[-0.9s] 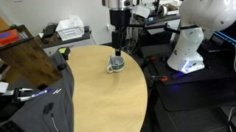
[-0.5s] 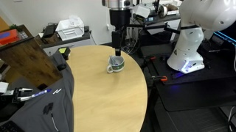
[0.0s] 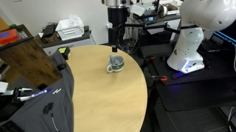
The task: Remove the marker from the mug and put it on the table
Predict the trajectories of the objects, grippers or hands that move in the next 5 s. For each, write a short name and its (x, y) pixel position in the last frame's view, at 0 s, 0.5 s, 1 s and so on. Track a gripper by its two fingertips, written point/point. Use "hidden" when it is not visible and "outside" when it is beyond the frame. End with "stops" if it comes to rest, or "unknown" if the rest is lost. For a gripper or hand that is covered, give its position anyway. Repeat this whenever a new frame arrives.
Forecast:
gripper: (120, 45)/(115, 52) (114, 41)/(106, 46) (114, 50)/(108, 55) (115, 54)/(111, 57) (115, 56)/(110, 60) (114, 58)/(109, 61) (116, 58)/(112, 61) (120, 57)/(115, 61) (119, 59)/(116, 61) (117, 60)/(115, 62) (115, 59)/(114, 61)

